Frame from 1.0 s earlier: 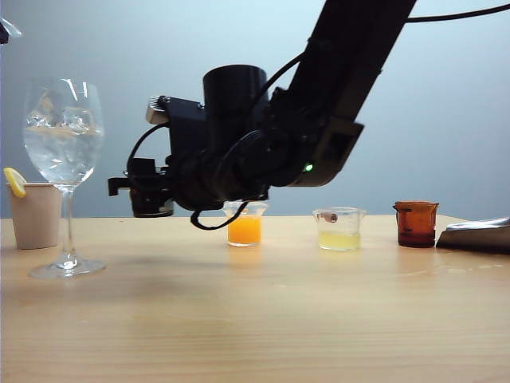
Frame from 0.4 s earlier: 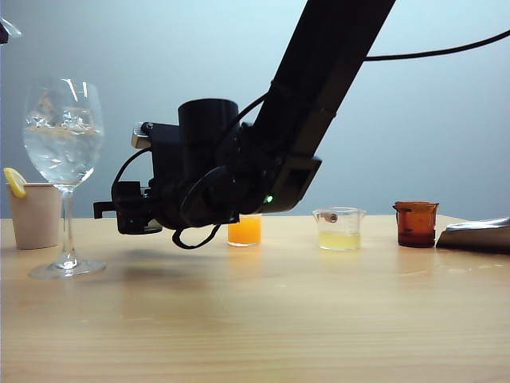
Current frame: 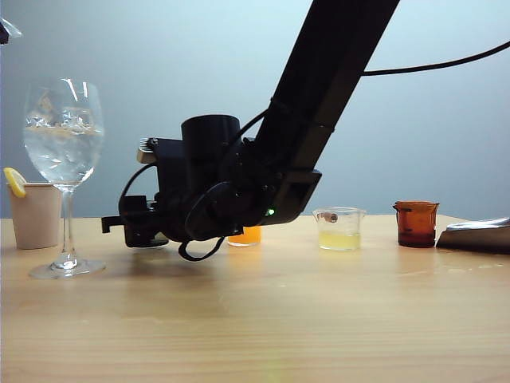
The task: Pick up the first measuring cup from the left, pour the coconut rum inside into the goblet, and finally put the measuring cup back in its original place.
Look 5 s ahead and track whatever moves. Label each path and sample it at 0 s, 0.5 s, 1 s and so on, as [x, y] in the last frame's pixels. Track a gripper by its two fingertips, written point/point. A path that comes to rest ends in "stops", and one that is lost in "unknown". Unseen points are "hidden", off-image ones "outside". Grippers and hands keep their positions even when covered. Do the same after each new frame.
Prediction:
robot's left gripper: [1, 36]/[4, 35] [1, 36]/[4, 35] [1, 36]/[4, 35] [1, 36]/[4, 35] outside/[0, 27] outside outside outside outside/[2, 93] outside outside
robot's right gripper: [135, 227]/[166, 224] [143, 230]/[175, 228] [129, 233]/[184, 231] [133, 235]/[188, 233] [163, 187]/[197, 188] outside outside outside stops

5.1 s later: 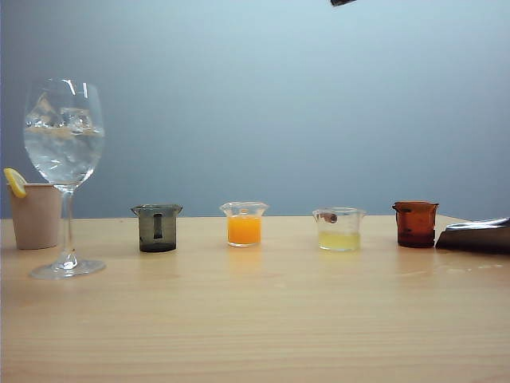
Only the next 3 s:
robot's right gripper: outside/[334, 0] outside/[334, 0] outside outside outside outside outside

